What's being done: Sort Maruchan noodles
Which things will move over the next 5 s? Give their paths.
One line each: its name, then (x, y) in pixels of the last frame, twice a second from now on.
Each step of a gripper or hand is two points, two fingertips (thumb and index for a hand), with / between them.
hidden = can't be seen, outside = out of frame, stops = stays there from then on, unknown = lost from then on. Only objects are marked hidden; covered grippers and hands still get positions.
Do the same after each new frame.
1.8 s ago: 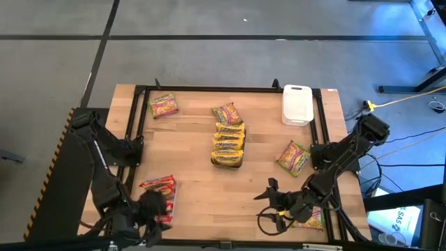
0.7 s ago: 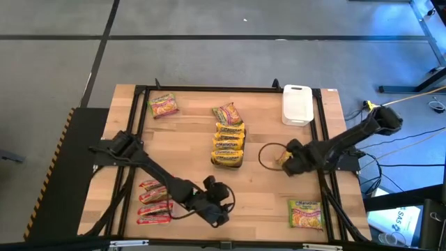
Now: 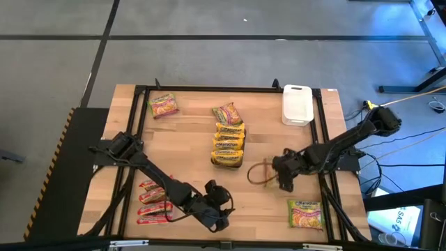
pink and green noodle packet: (278, 172) (261, 196) (260, 200) (260, 200) (261, 200) (261, 200) (261, 199) (261, 179) (275, 133) (289, 107) (297, 100)
robot's left gripper: (231, 198)/(235, 209) (233, 200)/(237, 211) (243, 205)/(246, 217) (245, 204)/(248, 214) (247, 198)/(250, 208) (247, 197)/(250, 207) (247, 197)/(251, 207) (233, 202)/(234, 213) (216, 188)/(216, 199) (215, 182)/(214, 193) (216, 184)/(214, 194)
robot's right gripper: (277, 179)/(279, 169) (263, 205)/(260, 193) (273, 198)/(273, 186) (271, 194)/(273, 188) (266, 197)/(269, 191) (258, 204)/(260, 197) (254, 202)/(255, 196) (257, 195)/(257, 191) (274, 134)/(275, 129) (292, 99)/(293, 95) (295, 98)/(296, 94)

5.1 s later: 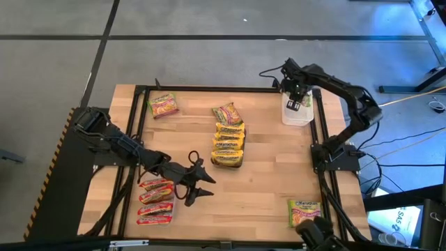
pink and green noodle packet: (298, 98) (287, 96) (283, 94) stops
pink and green noodle packet: (305, 214) (305, 214) (305, 214) (305, 214) (305, 214) (305, 214) (305, 214) (305, 214) (301, 213) (284, 211) (277, 209)
white plastic container: (298, 105) (289, 105) (284, 104) stops
robot's left gripper: (216, 184)/(214, 194) (216, 184)/(214, 194) (216, 183)/(214, 194) (216, 184)/(214, 194) (216, 184)/(214, 195) (216, 183)/(214, 194) (222, 176)/(222, 186) (249, 202)/(249, 214) (248, 218)/(249, 230) (246, 220)/(247, 232) (252, 212)/(254, 224)
robot's right gripper: (294, 99)/(296, 95) (283, 99)/(284, 95) (283, 97)/(285, 94) (280, 93)/(283, 85) (278, 95)/(281, 86) (279, 92)/(282, 84) (274, 124)/(277, 115) (293, 203)/(292, 196) (302, 227)/(302, 227) (263, 214)/(263, 214) (282, 211)/(283, 200)

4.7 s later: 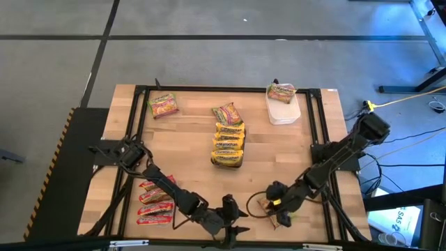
pink and green noodle packet: (277, 211) (277, 209) (278, 208) (278, 209) (277, 210) (276, 210) (272, 209) (265, 182) (266, 149) (274, 123) (281, 96)
robot's left gripper: (248, 217)/(249, 229) (258, 215)/(260, 227) (263, 210)/(265, 221) (263, 206)/(266, 217) (263, 206)/(266, 217) (264, 207)/(266, 218) (257, 216)/(258, 228) (235, 211)/(234, 224) (223, 195)/(222, 206) (218, 185)/(217, 196) (218, 184)/(217, 195)
robot's right gripper: (267, 214)/(266, 211) (288, 209)/(290, 198) (286, 207)/(289, 200) (282, 209)/(284, 202) (272, 212)/(275, 205) (269, 214)/(271, 206) (270, 213)/(270, 211) (266, 195)/(266, 192) (269, 133)/(270, 130) (282, 101)/(283, 99) (282, 103)/(283, 101)

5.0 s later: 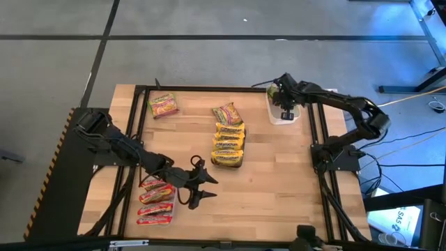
pink and green noodle packet: (163, 105) (163, 105) (163, 105) (163, 105) (163, 105) (163, 105) (163, 106) (168, 115) (182, 136) (190, 160) (199, 182)
operator's hand: outside (320, 248)/(318, 232) (322, 249)/(322, 237) (323, 250)/(324, 239) outside outside outside outside outside outside outside
robot's left gripper: (218, 184)/(217, 195) (218, 186)/(216, 197) (217, 187)/(216, 198) (218, 176)/(219, 187) (193, 134)/(200, 141) (165, 108)/(174, 112) (157, 105)/(163, 107) (166, 113)/(171, 116) (179, 137)/(183, 141) (185, 158)/(188, 163) (195, 177)/(198, 183)
robot's right gripper: (282, 103)/(283, 101) (281, 101)/(282, 94) (281, 101)/(284, 91) (283, 99)/(287, 89) (269, 119)/(272, 109) (263, 139)/(265, 127) (258, 147)/(260, 136) (257, 151)/(258, 139) (257, 154)/(258, 143) (258, 160)/(258, 148) (259, 165)/(259, 154)

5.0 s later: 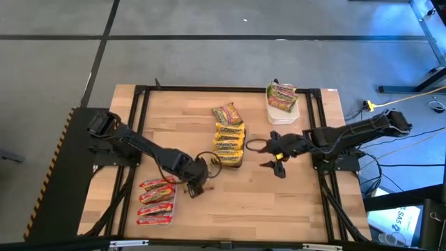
pink and green noodle packet: (199, 182) (214, 191) (224, 202) (229, 208) (230, 208) (233, 206) (235, 204) (243, 185) (251, 165) (259, 145) (276, 111)
robot's left gripper: (195, 177)/(198, 183) (206, 193)/(208, 199) (228, 210)/(229, 217) (226, 225)/(228, 232) (222, 220)/(224, 227) (222, 215)/(224, 221) (225, 209)/(227, 216) (227, 206)/(230, 213) (222, 212)/(223, 219) (223, 210)/(223, 218) (221, 195)/(221, 202)
robot's right gripper: (259, 165)/(259, 154) (267, 188)/(265, 175) (264, 212)/(261, 199) (251, 211)/(249, 194) (237, 201)/(238, 187) (234, 201)/(237, 190) (236, 210)/(239, 200) (231, 211)/(233, 202) (238, 204)/(238, 201) (262, 156)/(263, 152) (279, 106)/(280, 102)

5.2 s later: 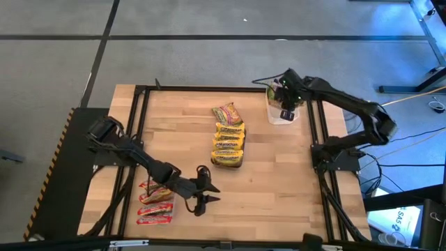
pink and green noodle packet: (283, 97) (283, 102) (284, 105) (284, 105) stops
pink and green noodle packet: (227, 115) (227, 115) (227, 115) (227, 115) (227, 115) (227, 115) (227, 115) (228, 116) (211, 123) (197, 130) (196, 132)
operator's hand: outside (314, 250)/(316, 242) (311, 242)/(318, 233) outside outside outside outside outside outside outside outside
robot's left gripper: (220, 193)/(220, 200) (220, 192)/(220, 198) (220, 194)/(219, 201) (219, 195)/(219, 201) (213, 164)/(214, 170) (208, 129)/(212, 134) (216, 105)/(219, 108) (223, 107)/(225, 108) (203, 115)/(205, 117) (189, 126)/(191, 128) (197, 127)/(200, 129)
robot's right gripper: (282, 105)/(283, 101) (280, 110)/(281, 106) (282, 104)/(284, 94) (284, 105)/(287, 96) (255, 98)/(257, 93) (236, 104)/(236, 103) (241, 110)/(241, 110) (245, 113)/(245, 113) (246, 115)/(246, 115) (247, 116)/(247, 116) (245, 124)/(245, 124)

